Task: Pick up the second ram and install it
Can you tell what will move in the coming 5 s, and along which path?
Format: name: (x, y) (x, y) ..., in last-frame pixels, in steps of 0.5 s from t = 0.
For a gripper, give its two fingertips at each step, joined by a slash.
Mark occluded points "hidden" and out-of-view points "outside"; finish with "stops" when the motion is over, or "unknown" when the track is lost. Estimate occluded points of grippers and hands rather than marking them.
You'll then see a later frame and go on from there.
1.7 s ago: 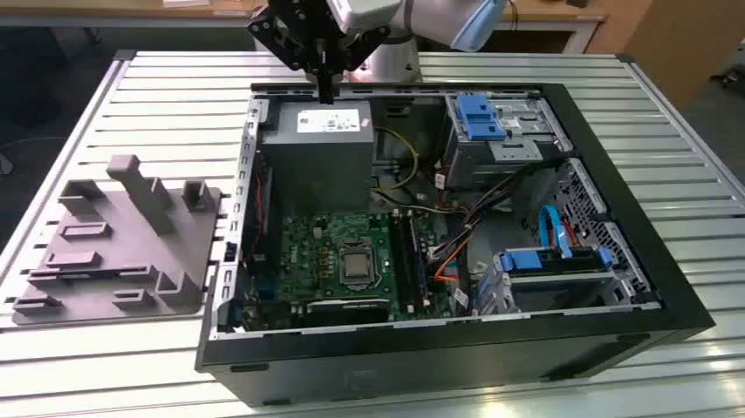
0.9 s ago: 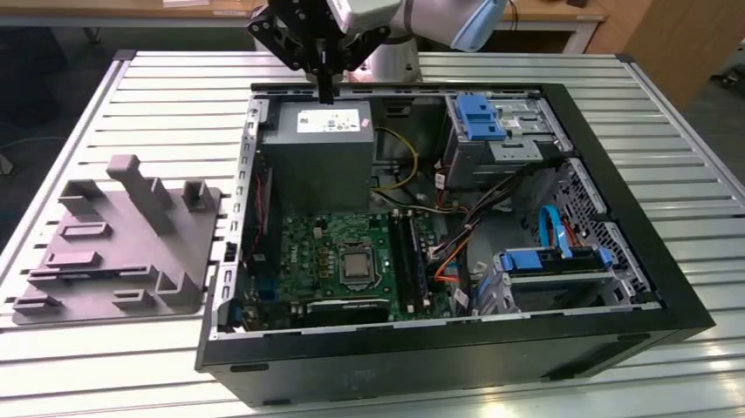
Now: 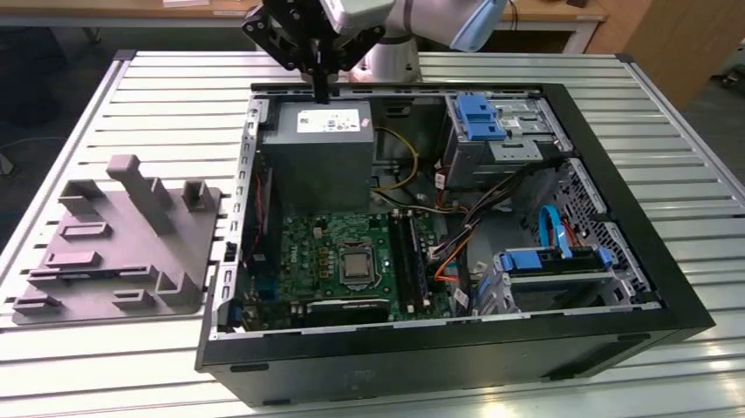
gripper: (325, 108)/(325, 108) (318, 109)/(318, 109) (312, 109)/(311, 109) (306, 109)/(305, 109) (299, 109)/(299, 109) (292, 109)/(292, 109) (284, 109)/(284, 109) (275, 110)/(275, 110) (266, 110)/(266, 110) (257, 110)/(257, 110) (246, 111)/(246, 111)

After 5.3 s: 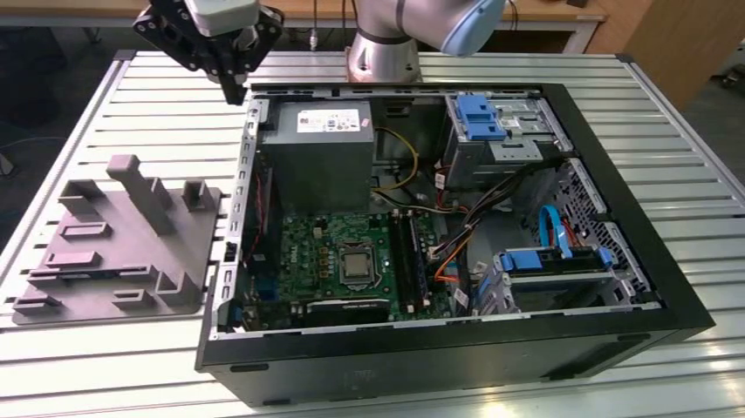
gripper: (240, 111)/(240, 111) (229, 111)/(229, 111) (219, 112)/(219, 112) (209, 112)/(208, 112) (200, 113)/(199, 113) (193, 114)/(193, 114) (187, 116)/(187, 116) (180, 118)/(180, 118) (173, 121)/(173, 121) (167, 124)/(167, 124) (159, 127)/(159, 127)

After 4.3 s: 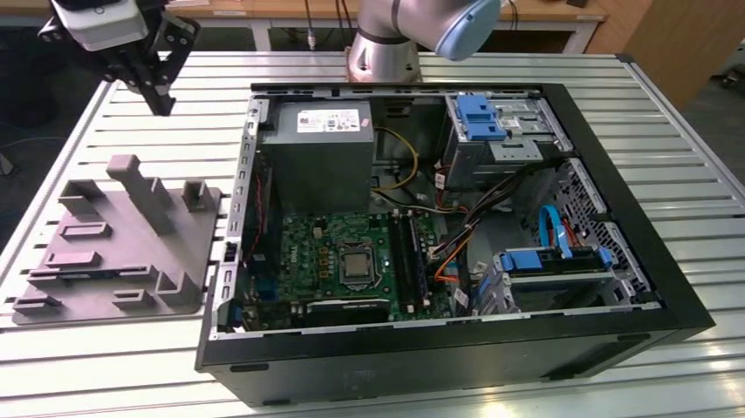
gripper: (170, 123)/(169, 123) (162, 126)/(162, 126) (154, 128)/(154, 128) (143, 130)/(143, 130) (133, 130)/(133, 130) (123, 131)/(122, 131) (114, 133)/(114, 133) (107, 137)/(107, 137) (102, 141)/(101, 141) (97, 146)/(97, 146) (92, 150)/(91, 150)

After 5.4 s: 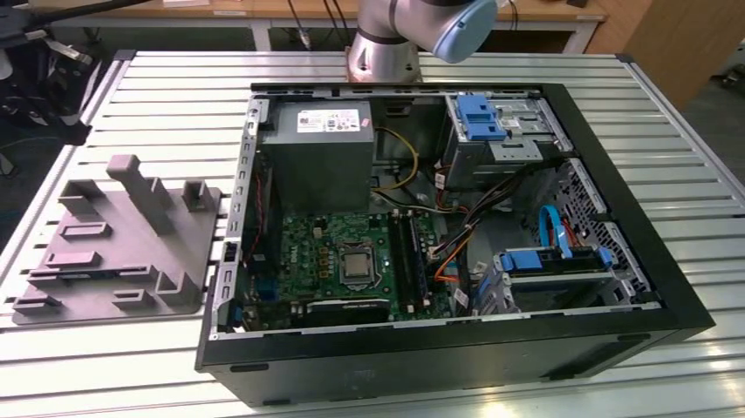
gripper: (87, 153)/(87, 153) (81, 157)/(81, 157) (77, 161)/(77, 161) (73, 166)/(73, 166) (69, 171)/(68, 171) (62, 175)/(62, 175) (56, 181)/(56, 181) (51, 187)/(51, 187) (46, 192)/(45, 192) (39, 197)/(39, 197) (36, 201)/(36, 201)

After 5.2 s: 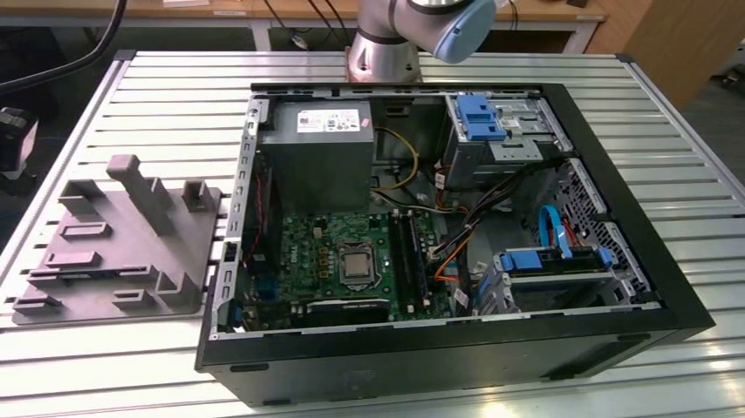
gripper: (37, 204)/(37, 204) (38, 209)/(37, 209) (38, 213)/(38, 213) (39, 215)/(39, 215) (39, 215)/(39, 215) (41, 217)/(41, 217) (43, 220)/(43, 220) (44, 225)/(43, 225) stops

